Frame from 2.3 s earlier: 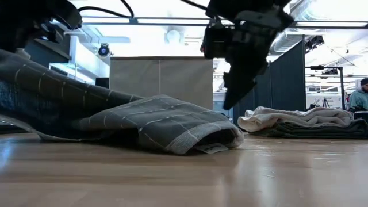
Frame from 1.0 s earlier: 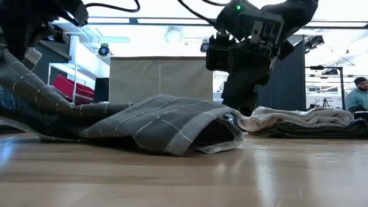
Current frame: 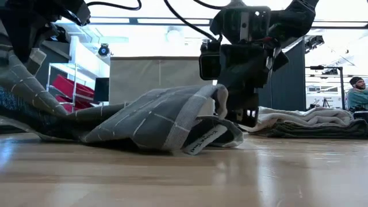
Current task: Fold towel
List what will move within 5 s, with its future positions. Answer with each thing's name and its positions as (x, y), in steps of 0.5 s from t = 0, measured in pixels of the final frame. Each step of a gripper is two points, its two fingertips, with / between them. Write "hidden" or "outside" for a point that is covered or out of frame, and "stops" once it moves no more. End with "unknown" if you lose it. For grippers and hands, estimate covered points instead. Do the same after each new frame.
gray checked towel: (109, 113) (108, 113) (115, 108) (134, 94) (152, 80) (168, 70) (178, 65) (189, 60) (188, 68) (185, 93) (180, 116)
robot's left gripper: (26, 59)/(26, 59) (26, 59)/(26, 59) (26, 59)/(26, 59) (27, 60)/(27, 60) (89, 24)/(89, 24) outside outside outside outside outside outside
robot's right gripper: (210, 119)/(212, 133) (219, 118)/(217, 145) (205, 122)/(203, 153) (214, 144)/(214, 145) (235, 53)/(235, 53) outside outside outside outside outside outside

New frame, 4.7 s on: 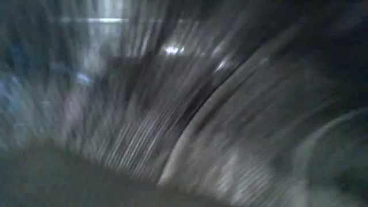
gray checked towel: (184, 103) (180, 122) (187, 126) (189, 128) (186, 130) (184, 125) (183, 135) (181, 158) (186, 158) (191, 157) (193, 156)
robot's left gripper: outside (139, 6)/(139, 6) (105, 19)/(105, 19) (43, 20)/(43, 20) outside outside outside outside outside (53, 95)/(52, 95) (98, 98)/(93, 97)
robot's right gripper: outside (260, 10)/(260, 10) (271, 37)/(271, 37) (312, 53)/(312, 53) outside outside outside outside (304, 171)/(304, 171) (313, 105)/(313, 105) (302, 128)/(296, 127)

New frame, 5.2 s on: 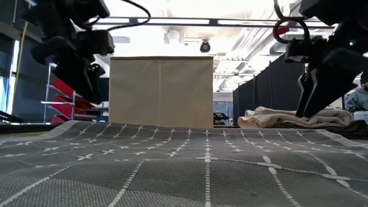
gray checked towel: (193, 156) (193, 156) (193, 158) (193, 149) (190, 132) (185, 137) (184, 147) (184, 167) (188, 159) (192, 151) (195, 144)
robot's left gripper: (101, 101)/(95, 100) (86, 124)/(78, 123) (81, 132)/(81, 132) (92, 91)/(92, 91) (22, 71)/(21, 71) outside outside outside outside outside (78, 143)/(75, 142)
robot's right gripper: (292, 132)/(287, 130) (297, 142)/(292, 140) (299, 152)/(299, 152) (284, 101)/(284, 101) (336, 64)/(336, 65) outside outside outside outside outside (318, 104)/(319, 104)

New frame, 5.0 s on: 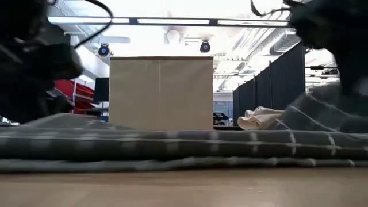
gray checked towel: (195, 144) (206, 138) (217, 131) (224, 131) (225, 136) (226, 137) (231, 137) stops
robot's left gripper: (78, 143)/(75, 142) (132, 131)/(131, 130) (143, 131)/(143, 130) (141, 132)/(141, 130) (143, 61)/(142, 57) (145, 120)/(144, 118) (146, 81)/(145, 77) (132, 74)/(130, 69) (128, 71)/(124, 66) (120, 74)/(117, 69) (120, 75)/(117, 69)
robot's right gripper: (318, 104)/(319, 104) (200, 92)/(200, 93) (169, 95)/(170, 96) (163, 81)/(174, 100) (233, 84)/(242, 95) (268, 146)/(269, 146) (309, 92)/(306, 91) (331, 106)/(318, 104) (301, 112)/(288, 109) (323, 134)/(309, 127) (306, 146)/(296, 137)

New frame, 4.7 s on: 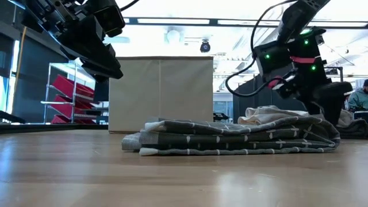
gray checked towel: (232, 137) (232, 137) (232, 137) (232, 137) (219, 137) (200, 136) (190, 134) (165, 138) (152, 141) (146, 141) (148, 142)
cream folded towel: (296, 118) (296, 120) (295, 110) (297, 85) (303, 78) (299, 81) (251, 65) (195, 84) (178, 95) (173, 95) (174, 96)
dark green folded towel: (311, 130) (311, 130) (309, 122) (311, 98) (304, 93) (279, 98) (225, 80) (181, 108) (170, 124) (166, 124) (167, 125)
robot's left gripper: (120, 75)/(116, 69) (118, 74)/(116, 68) (121, 75)/(118, 69) (123, 84)/(121, 80) (87, 125)/(84, 125) (115, 136)/(112, 136) (121, 140)/(118, 141) (114, 143)/(111, 143) (86, 103)/(84, 102) (94, 75)/(94, 75) (119, 110)/(119, 110)
robot's right gripper: (317, 139)/(305, 131) (308, 151)/(300, 143) (297, 135)/(297, 134) (297, 71)/(301, 72) (306, 86)/(317, 86) (224, 79)/(233, 82) (189, 86)/(198, 89) (142, 76)/(166, 90) (208, 22)/(216, 27) (215, 75)/(215, 75) (192, 128)/(192, 128)

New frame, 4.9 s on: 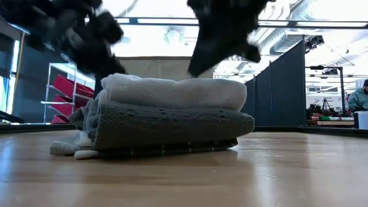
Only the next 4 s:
gray checked towel: (146, 141) (155, 142) (162, 143) stops
cream folded towel: (173, 95) (180, 99) (185, 102) stops
dark green folded towel: (166, 124) (171, 127) (175, 130) stops
robot's left gripper: (125, 97)/(125, 97) (129, 83)/(129, 83) outside (86, 10)/(86, 10) (83, 21)/(83, 21) (78, 28)/(78, 28) (84, 40)/(84, 40) (87, 42)/(87, 42) (87, 42)/(87, 42)
robot's right gripper: (187, 112)/(187, 112) (200, 106)/(200, 106) outside (263, 57)/(263, 57) (278, 40)/(278, 40) (288, 33)/(288, 33) (292, 43)/(292, 43) (290, 55)/(290, 55) (290, 58)/(290, 58)

